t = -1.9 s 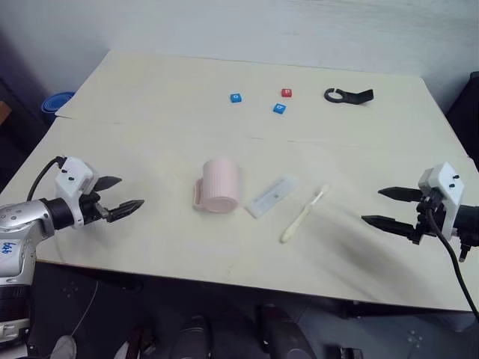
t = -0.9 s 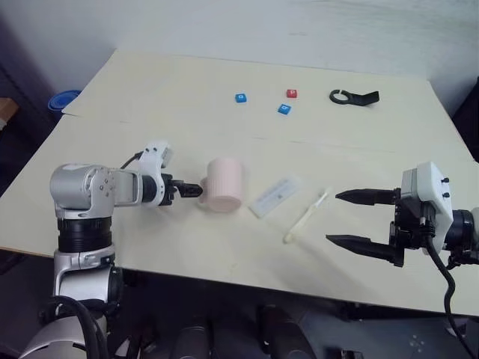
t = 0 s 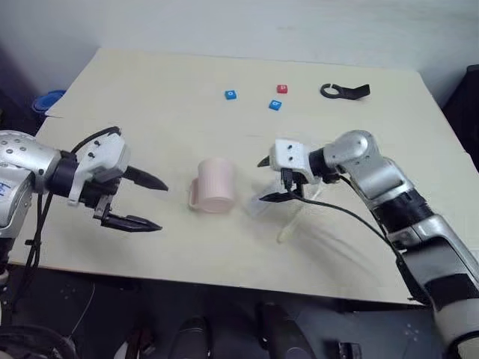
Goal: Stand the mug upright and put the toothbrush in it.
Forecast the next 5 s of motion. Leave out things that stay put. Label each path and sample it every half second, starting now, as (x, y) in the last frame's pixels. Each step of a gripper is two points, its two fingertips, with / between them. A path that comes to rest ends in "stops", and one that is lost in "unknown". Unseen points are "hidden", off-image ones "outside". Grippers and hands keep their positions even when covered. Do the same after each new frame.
pink ribbed mug: (214, 185) (209, 184) (205, 186) (205, 186) (216, 185) (221, 185) (224, 184) (228, 184) (240, 185) (248, 175) (255, 161)
translucent plastic case: (268, 197) (263, 196) (264, 194) (263, 192) (341, 184) (402, 211) (404, 226) (408, 232) (418, 239) (422, 241) (424, 242)
cream and white toothbrush: (300, 214) (294, 212) (290, 212) (289, 212) (301, 214) (306, 214) (309, 216) (312, 217) (319, 219) (322, 220) (323, 220)
left gripper: (168, 189)/(162, 228) (161, 192)/(158, 234) (168, 183)/(167, 225) (175, 176)/(176, 217) (213, 168)/(212, 211) (228, 162)/(231, 195) (182, 175)/(196, 181) (187, 183)/(201, 185) (215, 179)/(223, 183) (225, 165)/(231, 168) (229, 148)/(235, 150)
right gripper: (257, 166)/(259, 199) (248, 185)/(260, 214) (245, 187)/(252, 211) (247, 186)/(250, 205) (327, 172)/(319, 188) (379, 193)/(367, 208) (339, 200)/(331, 228) (328, 194)/(317, 219) (325, 194)/(313, 218) (328, 191)/(314, 217) (333, 187)/(316, 216)

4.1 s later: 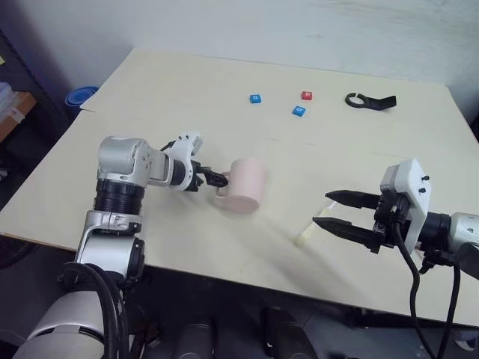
pink ribbed mug: (243, 185) (250, 172) (256, 158) (272, 151) (271, 170) (264, 181) (256, 181) (248, 180) stops
translucent plastic case: (420, 240) (422, 241) (425, 243) (427, 244) (422, 242) (416, 238) (405, 231) (394, 224) (392, 222) (397, 225) (394, 223)
cream and white toothbrush: (320, 219) (322, 220) (324, 220) (325, 221) (322, 220) (317, 219) (305, 216) (294, 213) (298, 213) (312, 213) (309, 214)
left gripper: (222, 178)/(228, 182) (226, 161)/(232, 164) (230, 144)/(236, 146) (245, 132)/(251, 134) (231, 151)/(247, 165) (215, 157)/(235, 184) (207, 157)/(218, 190) (199, 156)/(201, 195) (189, 153)/(191, 191) (171, 145)/(180, 180) (183, 146)/(190, 182)
right gripper: (325, 194)/(312, 218) (329, 190)/(314, 217) (333, 186)/(316, 216) (338, 182)/(319, 214) (348, 188)/(326, 213) (345, 195)/(323, 211) (325, 197)/(310, 206) (305, 200)/(297, 201) (294, 184)/(288, 183) (287, 142)/(281, 142) (298, 175)/(291, 174)

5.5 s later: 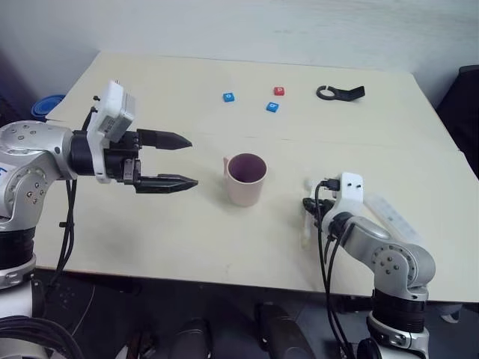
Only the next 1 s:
cream and white toothbrush: (308, 215) (266, 168) (224, 122)
left gripper: (192, 145)/(198, 182) (181, 143)/(190, 178) (170, 141)/(182, 174)
right gripper: (307, 201)/(302, 200) (265, 156)/(258, 155) (224, 110)/(214, 111)

